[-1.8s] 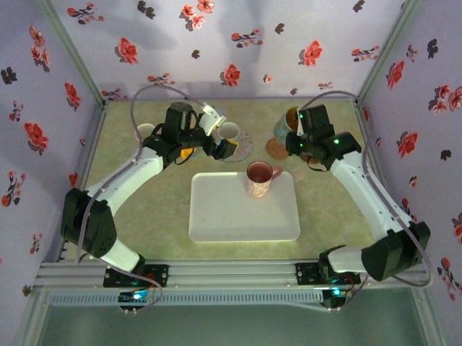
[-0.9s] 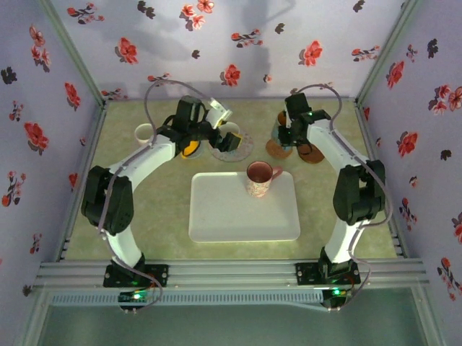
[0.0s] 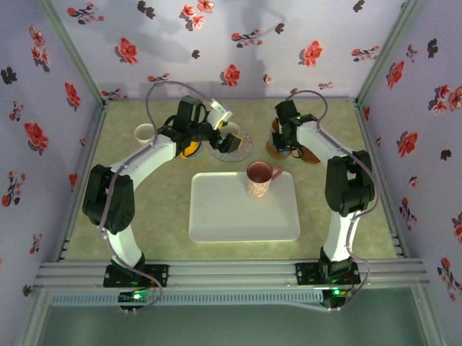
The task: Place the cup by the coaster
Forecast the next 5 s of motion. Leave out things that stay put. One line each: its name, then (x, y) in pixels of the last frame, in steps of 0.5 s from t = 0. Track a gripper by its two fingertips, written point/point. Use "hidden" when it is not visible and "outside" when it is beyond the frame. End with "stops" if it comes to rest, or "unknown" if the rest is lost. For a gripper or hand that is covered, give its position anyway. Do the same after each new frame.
robot's left gripper: (227, 124)/(241, 139) (227, 124)/(241, 139) (227, 124)/(241, 140) (226, 128)/(240, 144) (226, 125)/(239, 141) (222, 125)/(236, 143) (218, 136)/(233, 154) (216, 143)/(230, 160) stops
robot's right gripper: (281, 146)/(286, 146) (282, 148)/(286, 147) (282, 151)/(287, 150) (280, 151)/(288, 150) (276, 145)/(296, 145) (271, 142)/(297, 143) (258, 151)/(282, 153) (253, 156)/(275, 158) (251, 162)/(274, 164) (253, 171)/(275, 172) (254, 178)/(277, 178)

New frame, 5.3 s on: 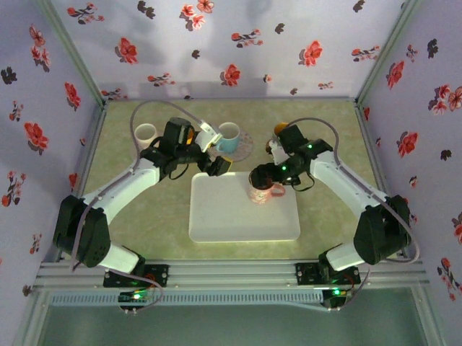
pink patterned mug: (263, 185) (262, 188) (262, 189) (261, 189) (261, 189) (261, 188) (262, 186) (266, 183) (271, 180) (279, 173) (295, 161)
robot's left gripper: (217, 144)/(231, 162) (217, 145)/(231, 162) (216, 148)/(230, 166) (215, 148)/(230, 166) (216, 153)/(229, 171) (216, 164)/(227, 183) (214, 168)/(225, 188) (213, 172)/(223, 193) (213, 173)/(223, 195) (216, 168)/(226, 191) (225, 153)/(235, 176)
robot's right gripper: (255, 184)/(277, 183) (251, 195)/(273, 192) (254, 205)/(277, 198) (263, 206)/(282, 199) (263, 202)/(276, 197) (265, 200)/(273, 197) (267, 199)/(271, 197) (270, 196)/(274, 194) (275, 195)/(280, 194) (283, 189)/(288, 188) (297, 178)/(303, 178)

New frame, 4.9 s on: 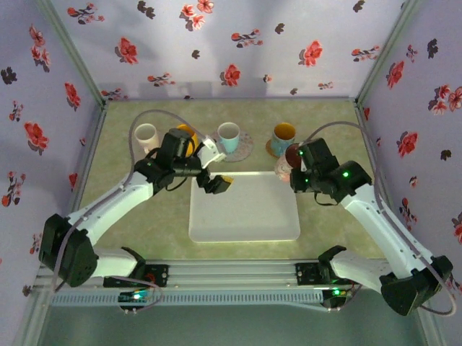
pink patterned mug: (292, 164) (305, 153) (318, 147) (325, 141) (327, 138) (323, 139) (319, 140) stops
robot's left gripper: (223, 157)/(233, 180) (231, 143)/(242, 166) (233, 141)/(244, 163) (237, 137)/(249, 159) (249, 144)/(259, 167) (248, 153)/(259, 175) (249, 157)/(260, 179) stops
robot's right gripper: (295, 179)/(300, 179) (306, 168)/(312, 169) (316, 163)/(322, 164) (323, 154)/(328, 156) (322, 151)/(326, 152) (316, 152)/(320, 153) (315, 152)/(319, 153) (314, 151)/(319, 152) stops

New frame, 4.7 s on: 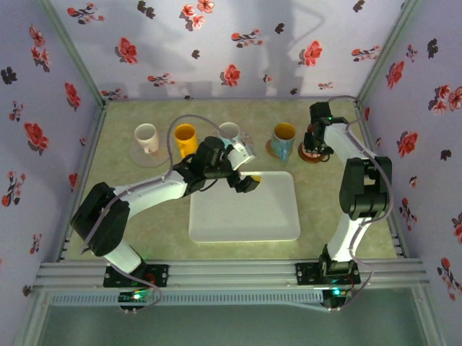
robot's left gripper: (249, 156)/(260, 178) (249, 156)/(260, 178) (250, 152)/(262, 174) (249, 143)/(263, 166) (239, 126)/(257, 148) (188, 122)/(214, 137) (148, 134)/(177, 141) (128, 157)/(157, 158) (124, 165)/(152, 164) (120, 167)/(147, 162) (122, 166)/(148, 161)
robot's right gripper: (312, 150)/(318, 151) (311, 149)/(321, 151) (308, 143)/(329, 147) (311, 134)/(337, 141) (314, 136)/(342, 143) (316, 146)/(344, 152) (317, 159)/(344, 165) (318, 167)/(346, 174) (319, 170)/(345, 177) (317, 171)/(343, 177) (315, 170)/(340, 176)

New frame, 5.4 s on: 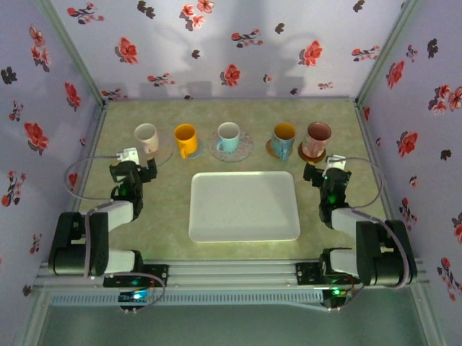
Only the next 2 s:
robot's right gripper: (313, 163)/(339, 169) (306, 161)/(331, 163) stops

